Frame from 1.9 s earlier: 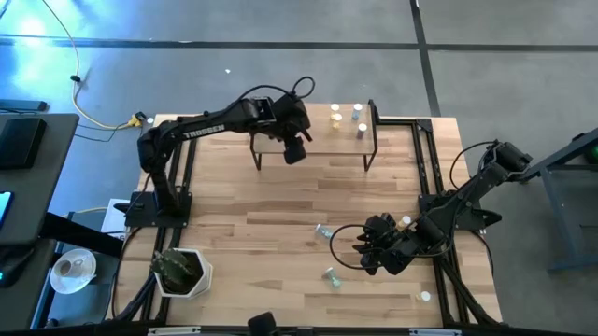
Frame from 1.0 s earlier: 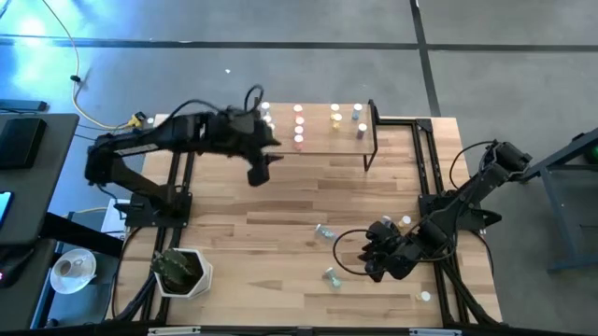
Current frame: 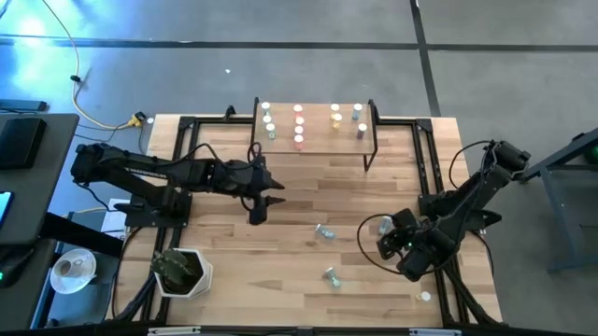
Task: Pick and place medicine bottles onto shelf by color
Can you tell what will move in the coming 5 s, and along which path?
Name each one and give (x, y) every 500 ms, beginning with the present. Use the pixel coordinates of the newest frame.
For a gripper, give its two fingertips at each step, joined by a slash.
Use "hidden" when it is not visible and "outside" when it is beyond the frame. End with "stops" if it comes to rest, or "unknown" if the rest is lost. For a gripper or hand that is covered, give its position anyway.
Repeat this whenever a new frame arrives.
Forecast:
yellow medicine bottle: hidden hidden hidden hidden hidden hidden hidden hidden (375, 205) (358, 168) (344, 141)
robot's left gripper: (285, 189)/(285, 199) (286, 197)/(285, 208) (286, 198)/(285, 209) (286, 198)/(285, 209) (286, 198)/(285, 209) (286, 198)/(285, 209) (286, 198)/(285, 209) (286, 197)/(285, 208) (281, 173)/(282, 184) (278, 154)/(280, 165) (277, 155)/(280, 165)
robot's right gripper: (384, 235)/(392, 231) (398, 227)/(408, 223) (405, 219)/(418, 217) (402, 219)/(414, 217) (400, 222)/(412, 219) (399, 220)/(410, 219) (402, 220)/(408, 219) (394, 222)/(400, 220) (372, 206)/(378, 204) (355, 168)/(361, 164) (344, 138)/(348, 134)

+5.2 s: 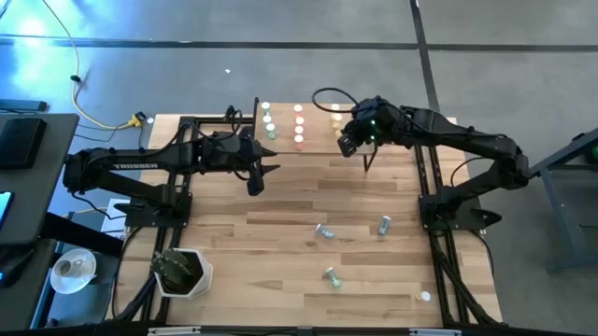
robot's right gripper: (343, 131)/(347, 127) (330, 132)/(335, 128) (338, 130)/(343, 126) (337, 133)/(342, 129) (337, 133)/(342, 129) (335, 134)/(340, 131) (335, 134)/(341, 130) stops

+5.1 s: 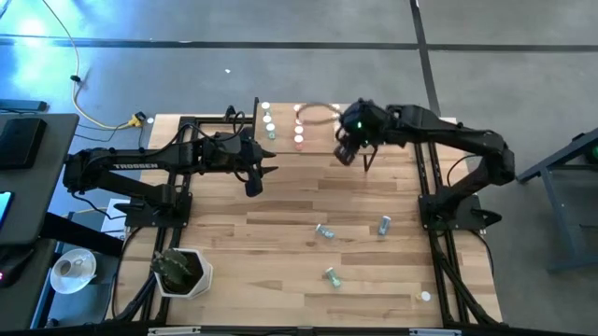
robot's left gripper: (276, 156)/(278, 167) (276, 155)/(278, 168) (284, 172)/(285, 185) (304, 194)/(303, 207) (317, 213)/(314, 224) (323, 219)/(319, 230) (322, 223)/(318, 234) (323, 225)/(319, 235) (322, 227)/(318, 237) (322, 228)/(319, 235) (317, 224)/(315, 231)
robot's right gripper: (339, 139)/(345, 132) (342, 180)/(348, 173) (347, 191)/(353, 184) (347, 190)/(354, 183) (346, 185)/(353, 179) (346, 186)/(353, 179) (345, 185)/(353, 179) (345, 185)/(352, 179) (345, 185)/(352, 179) (345, 187)/(352, 181) (340, 206)/(345, 199)

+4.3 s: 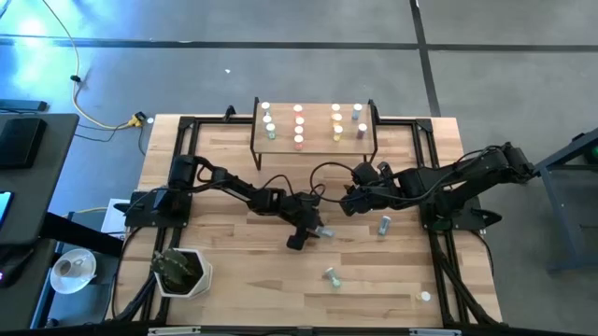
blue medicine bottle: (324, 231) (322, 225) (320, 219) (319, 213) (319, 207) (321, 204) (322, 200) (323, 199) (324, 198) (324, 197) (327, 189)
robot's left gripper: (322, 226)/(319, 236) (320, 227)/(318, 232) (316, 217)/(313, 223) (317, 206)/(314, 212) (317, 202)/(314, 207) (317, 199)/(314, 203) (320, 195)/(318, 199) (324, 191)/(321, 195) (324, 192)/(321, 195) (324, 191)/(321, 195) (320, 182)/(318, 193)
robot's right gripper: (345, 185)/(352, 179) (343, 196)/(350, 189) (336, 215)/(341, 208) (336, 217)/(340, 209) (325, 204)/(327, 195) (321, 200)/(323, 191) (326, 205)/(326, 194) (325, 207)/(326, 196) (326, 205)/(326, 200) (326, 205)/(327, 200) (328, 197)/(329, 193)

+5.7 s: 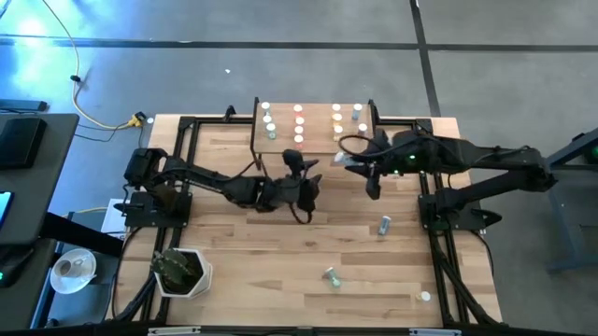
blue medicine bottle: (346, 160) (357, 156) (358, 167) (347, 187) (348, 184) (349, 192) (342, 193) (336, 193) (332, 193) stops
robot's left gripper: (318, 161)/(321, 174) (339, 176)/(340, 191) (349, 177)/(346, 194) (347, 189)/(342, 207) (348, 182)/(345, 200) (342, 177)/(339, 196) (342, 182)/(338, 201) (341, 185)/(338, 200) (341, 188)/(339, 197) (342, 186)/(341, 195) (340, 191)/(338, 199)
robot's right gripper: (345, 167)/(346, 162) (358, 159)/(359, 153) (355, 174)/(355, 167) (346, 193)/(345, 186) (346, 193)/(345, 186) (347, 198)/(346, 191) (331, 201)/(331, 193) (330, 199)/(330, 191) (330, 198)/(330, 191) (331, 200)/(332, 187) (341, 200)/(342, 185)

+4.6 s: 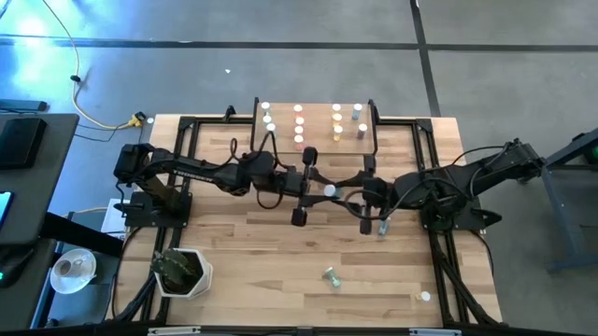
blue medicine bottle: (332, 191) (329, 196) (318, 198) stops
robot's left gripper: (343, 186)/(341, 195) (338, 192)/(336, 200) (324, 195)/(323, 202) (319, 196)/(319, 203) (320, 197)/(319, 204) (322, 198)/(321, 205) (322, 197)/(321, 204) (322, 197)/(321, 204) (322, 196)/(321, 203) (322, 194)/(321, 205) (322, 188)/(321, 203)
robot's right gripper: (332, 201)/(333, 186) (341, 199)/(343, 184) (335, 202)/(336, 187) (320, 207)/(321, 193) (314, 208)/(315, 194) stops

